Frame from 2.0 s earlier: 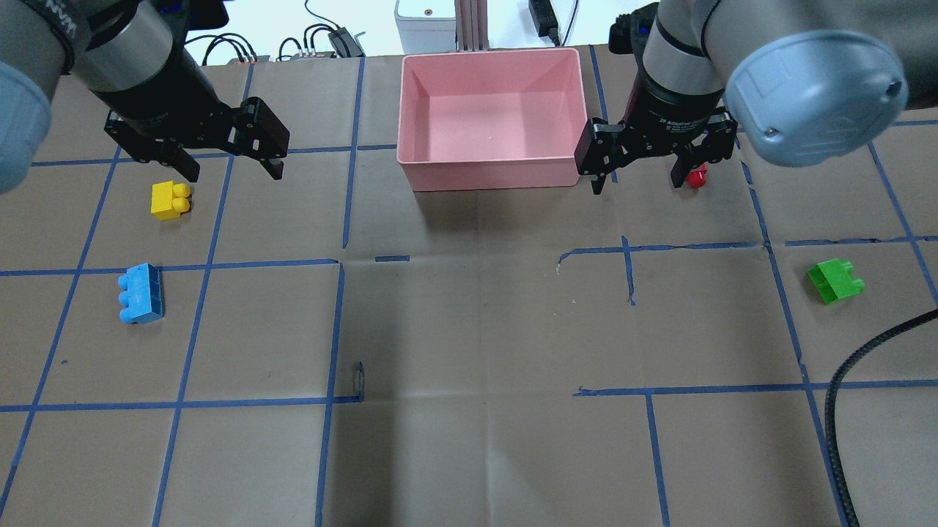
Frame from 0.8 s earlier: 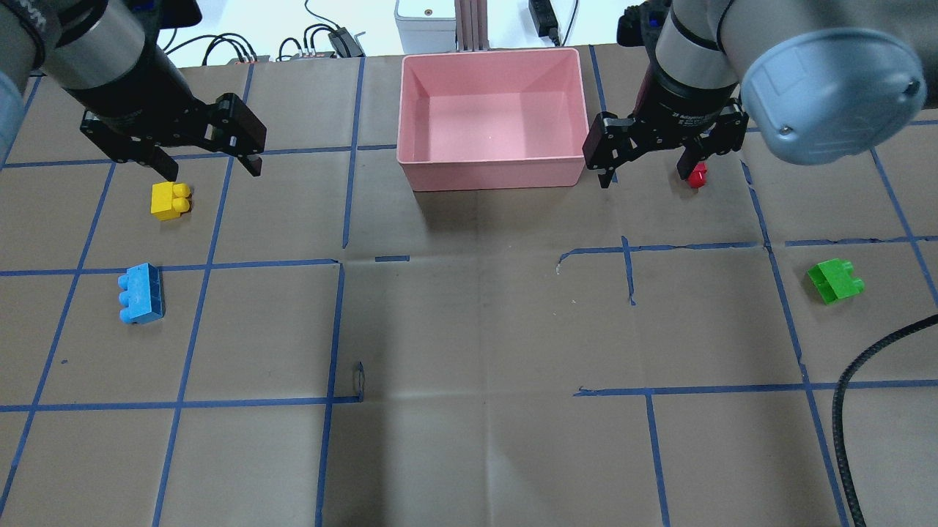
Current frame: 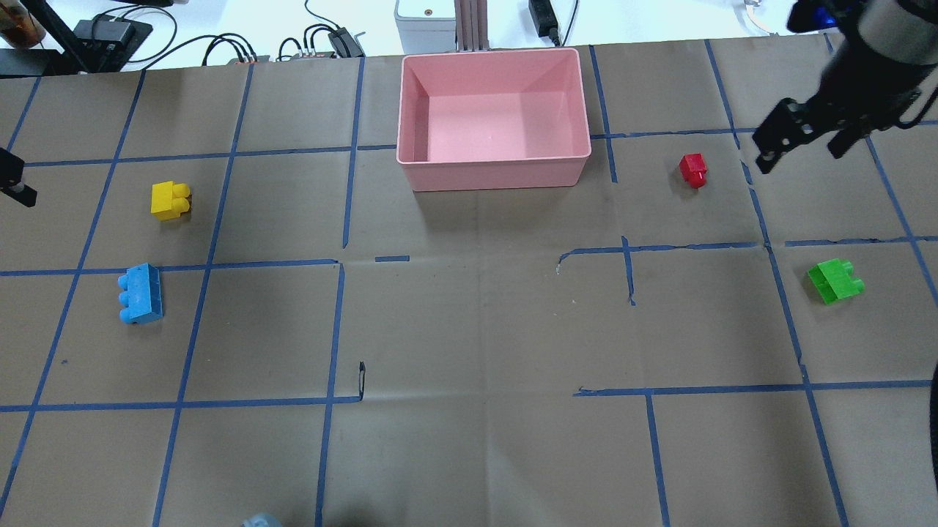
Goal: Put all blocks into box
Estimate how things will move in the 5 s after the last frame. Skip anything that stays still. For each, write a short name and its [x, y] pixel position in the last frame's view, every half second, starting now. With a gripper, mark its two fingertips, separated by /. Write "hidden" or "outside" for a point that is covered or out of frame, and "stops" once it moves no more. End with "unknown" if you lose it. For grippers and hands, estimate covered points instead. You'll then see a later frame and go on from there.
green block: [835, 280] [835, 280] [835, 280] [835, 280] [835, 280] [840, 281] [859, 265] [797, 163] [734, 62] [544, 56] [490, 70]
blue block: [141, 293] [141, 293] [141, 293] [141, 293] [141, 293] [141, 293] [144, 296] [143, 295] [142, 294] [97, 259] [73, 190]
robot's left gripper: outside/[34, 201] outside/[37, 238] [50, 286]/[103, 263] [99, 289]/[147, 267] [118, 290]/[164, 270] [124, 297]/[169, 279] [131, 299]/[170, 284] [131, 295]/[166, 283] [130, 292]/[161, 281] [88, 257]/[121, 245] [69, 189]/[104, 179]
robot's right gripper: [763, 169]/[829, 156] [871, 211]/[935, 200] [845, 251]/[902, 235] [828, 267]/[880, 250] [820, 280]/[869, 264] [817, 281]/[861, 267] [836, 263]/[870, 252] [844, 159]/[881, 143] [708, 58]/[745, 46] [526, 47]/[560, 49] [474, 62]/[508, 68]

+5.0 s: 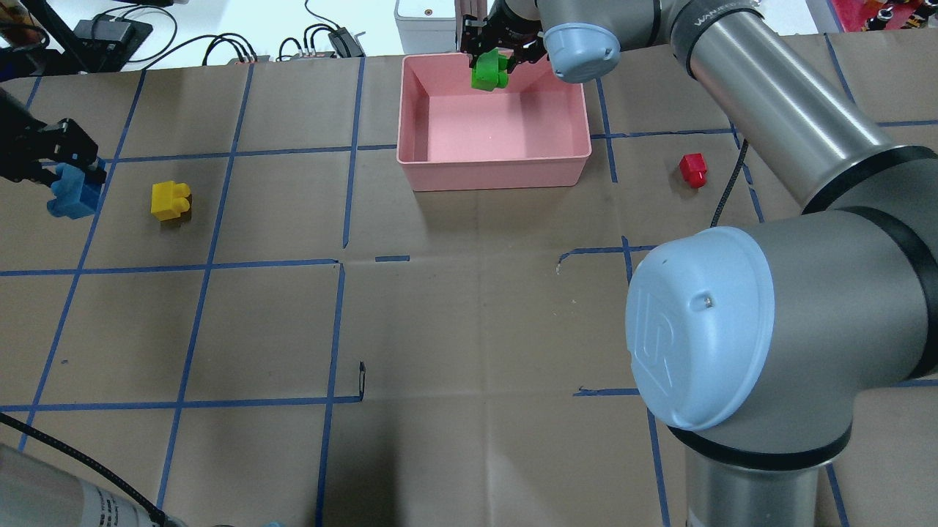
green block: [490, 70] [488, 104] [487, 126] stops
blue block: [73, 190] [177, 124] [291, 77] [400, 80] [440, 113] [437, 143] stops
red block: [693, 170] [693, 170] [693, 170] [693, 170] [693, 170] [693, 167] [694, 160] [695, 152] [630, 116] [567, 91] [510, 89]
robot's left gripper: [69, 189]/[104, 179] [153, 111]/[188, 109] [284, 66]/[319, 70] [399, 72]/[432, 76] [432, 96]/[468, 99] [422, 73]/[473, 75] [306, 36]/[363, 38] [143, 64]/[201, 56] [79, 114]/[132, 104] [104, 165]/[150, 153] [136, 189]/[179, 176]
robot's right gripper: [474, 62]/[508, 68] [477, 59]/[526, 66] [609, 60]/[661, 53] [659, 128]/[709, 121] [676, 168]/[725, 163] [675, 171]/[720, 166] [676, 172]/[708, 169] [681, 151]/[699, 149] [647, 101]/[666, 101] [533, 86]/[551, 87] [485, 85]/[504, 88]

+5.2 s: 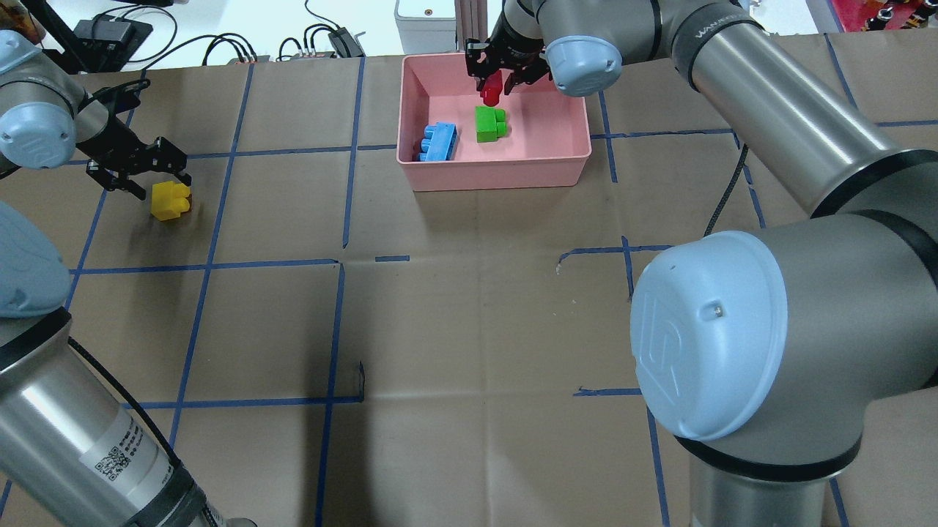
red block: [491, 88] [490, 148] [492, 157] stops
yellow block: [170, 199] [170, 199] [163, 191] [151, 163] [173, 100] [299, 65] [422, 80] [451, 104] [457, 114] [463, 124] [463, 124]
robot's left gripper: [144, 195]/[186, 182] [154, 207]/[193, 195] [160, 204]/[186, 196] [138, 177]/[167, 169] [147, 101]/[180, 93] [292, 67]/[326, 53] [416, 89]/[447, 75] [430, 110]/[466, 97] [387, 79]/[438, 63] [265, 73]/[326, 67] [181, 136]/[252, 135]
robot's right gripper: [481, 86]/[505, 89] [472, 80]/[521, 87] [485, 76]/[536, 82] [558, 55]/[622, 56] [605, 118]/[683, 115] [610, 168]/[686, 167] [611, 152]/[687, 151] stops

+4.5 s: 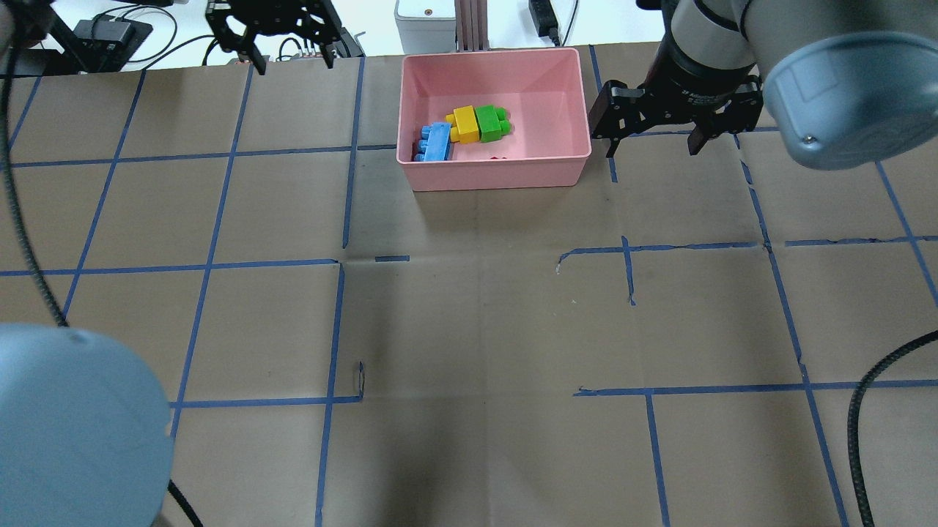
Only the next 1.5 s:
robot's left gripper: [265, 73]/[326, 67] [181, 136]/[252, 135] [194, 158]/[270, 154] [199, 160]/[276, 156]

